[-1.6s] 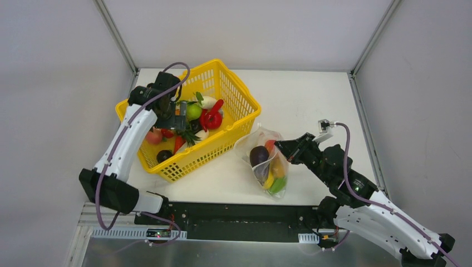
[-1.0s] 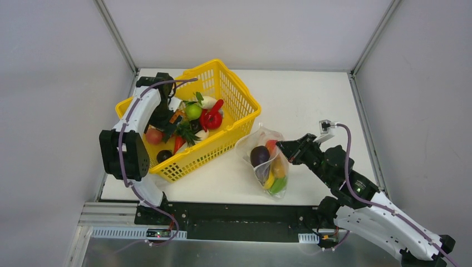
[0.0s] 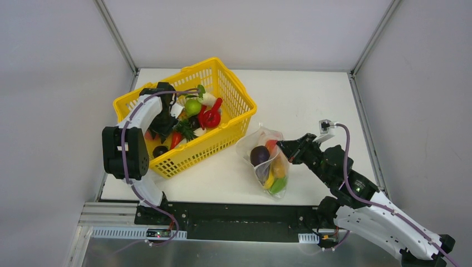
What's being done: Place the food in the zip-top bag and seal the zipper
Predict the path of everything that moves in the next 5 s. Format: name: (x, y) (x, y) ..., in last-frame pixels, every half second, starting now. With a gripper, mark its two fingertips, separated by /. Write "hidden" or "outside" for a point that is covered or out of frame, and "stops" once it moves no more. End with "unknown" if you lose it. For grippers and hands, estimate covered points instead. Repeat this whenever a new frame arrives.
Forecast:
yellow plastic basket: (187, 117) (187, 117) (187, 117) (186, 117) (185, 117) (182, 118) (181, 119) (180, 118) (178, 117) stops
green apple: (192, 107) (192, 107) (192, 107) (192, 107) (194, 107) (193, 110) (191, 111) (191, 112) (190, 113) (197, 110) (213, 103)
toy pineapple: (179, 121) (179, 121) (179, 120) (179, 120) (178, 120) (177, 122) (176, 123) (175, 124) (174, 123) (179, 119) (197, 111)
white radish with green leaves: (206, 98) (205, 98) (204, 98) (205, 98) (205, 97) (202, 98) (200, 98) (199, 98) (196, 99) (197, 97) (204, 90)
red strawberry: hidden hidden (164, 128) (165, 128) (166, 130) (165, 132) (163, 133) (162, 133) (161, 133) (165, 130) (177, 123)
dark round plum: (160, 152) (160, 152) (160, 152) (160, 151) (159, 151) (158, 154) (158, 154) (157, 153) (155, 151) (153, 148) (151, 143)
robot's left gripper: (153, 139)/(160, 143) (156, 133)/(164, 136) (140, 121)/(161, 119) (142, 130)/(159, 121) (146, 133)/(160, 121) (145, 140)/(156, 127) (148, 138)/(150, 135) (137, 139)/(150, 126) (141, 140)/(151, 131) (160, 126)/(164, 123) (175, 114)/(185, 110)

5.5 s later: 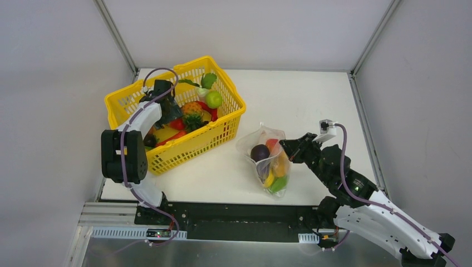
dark round plum: (150, 140) (148, 139) (147, 138) (147, 138) (147, 138) (148, 137) (154, 134) (156, 136) (156, 133) (157, 133) hidden
robot's left gripper: (163, 127)/(177, 119) (176, 119)/(177, 118) (170, 113)/(170, 113) (147, 121)/(165, 110) (138, 135)/(151, 119) (140, 137)/(150, 123) (147, 128)/(148, 127) (149, 132)/(159, 121) (144, 136)/(158, 122) (135, 129)/(152, 118) (147, 131)/(156, 126)

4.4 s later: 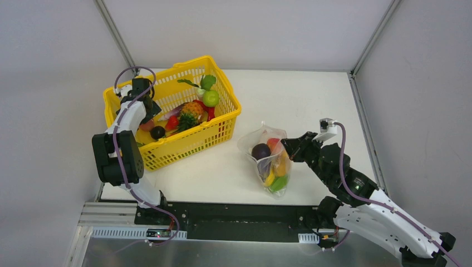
dark purple mangosteen: hidden hidden hidden (189, 120) (179, 118) (180, 114) (209, 118) (239, 131) (260, 142) (259, 150) (258, 152)
green apple: (211, 98) (211, 95) (211, 91) stops
toy pineapple: (191, 114) (197, 112) (202, 109) (206, 108) (197, 111) stops
white radish with green leaves: (202, 90) (200, 91) (199, 91) (195, 93) (192, 97) stops
red chili pepper: (209, 111) (212, 109) (215, 106) stops
robot's left gripper: (135, 129)/(151, 116) (146, 131)/(155, 126) (169, 123)/(179, 120) (187, 116)/(198, 115) (172, 110)/(184, 109) (170, 109)/(182, 107) (207, 108)/(217, 108) (245, 121)/(255, 122) (258, 131)/(268, 133) (255, 137)/(269, 138) (247, 134)/(262, 138)

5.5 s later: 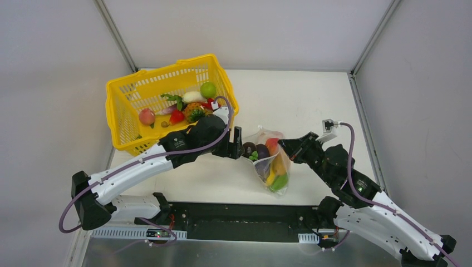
clear zip-top bag with toy food: (267, 159) (268, 159) (259, 150) (257, 152) (252, 155) (250, 156) (251, 157) (252, 158) (252, 158) (249, 158) (238, 159)
dark purple mangosteen: (249, 150) (252, 151) (256, 146) (256, 153) (255, 164) (256, 165) (257, 163) (256, 162) (255, 162) (253, 163) (241, 166)
robot's left gripper: (227, 147)/(243, 150) (240, 150)/(241, 150) (249, 139)/(249, 139) (242, 137)/(242, 137) (237, 134)/(237, 134) (224, 141)/(241, 149) (227, 155)/(243, 164) (239, 153)/(244, 155) (240, 156)/(240, 156) (232, 155)/(232, 155) (220, 153)/(220, 153)
robot's right gripper: (280, 140)/(280, 140) (280, 141)/(280, 141) (277, 142)/(277, 142) (271, 142)/(271, 142) (259, 148)/(259, 148) (265, 142)/(265, 142) (262, 141)/(262, 141) (261, 142)/(261, 142) (261, 142)/(262, 142) (265, 131)/(273, 129) (275, 125)/(284, 123)

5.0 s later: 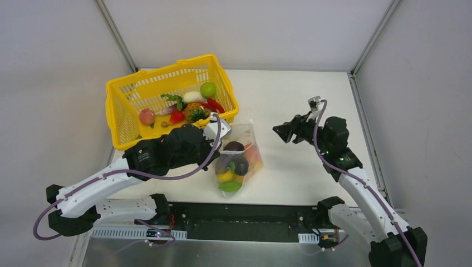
dark purple mangosteen: (240, 167) (237, 170) (235, 171) (235, 171) (230, 167) (228, 169) (231, 168) stops
robot's left gripper: (220, 154)/(220, 154) (220, 157)/(220, 157) (218, 155)/(218, 155) (220, 155)/(220, 155) (205, 157)/(205, 157) (201, 151)/(201, 151) (203, 131)/(218, 153) (255, 128)/(263, 151) (258, 131)/(264, 155) (258, 141)/(259, 146) (260, 146)/(260, 146)
robot's right gripper: (274, 127)/(282, 124) (260, 142)/(265, 131) (261, 144)/(261, 133) (257, 141)/(257, 137) (260, 135)/(260, 135) (264, 142)/(264, 142) (264, 146)/(264, 146) (266, 147)/(266, 147) (266, 148)/(266, 148) (267, 149)/(267, 149) (266, 152)/(268, 145)

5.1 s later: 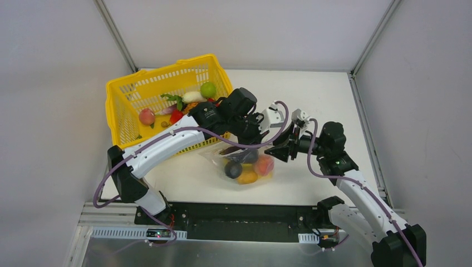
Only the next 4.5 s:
robot's left gripper: (261, 147)/(261, 147) (261, 148)/(261, 148) (260, 143)/(262, 152) (265, 137)/(269, 151) (271, 144)/(271, 146) (270, 145)/(270, 145) (267, 145)/(267, 145) (265, 145)/(265, 145) stops

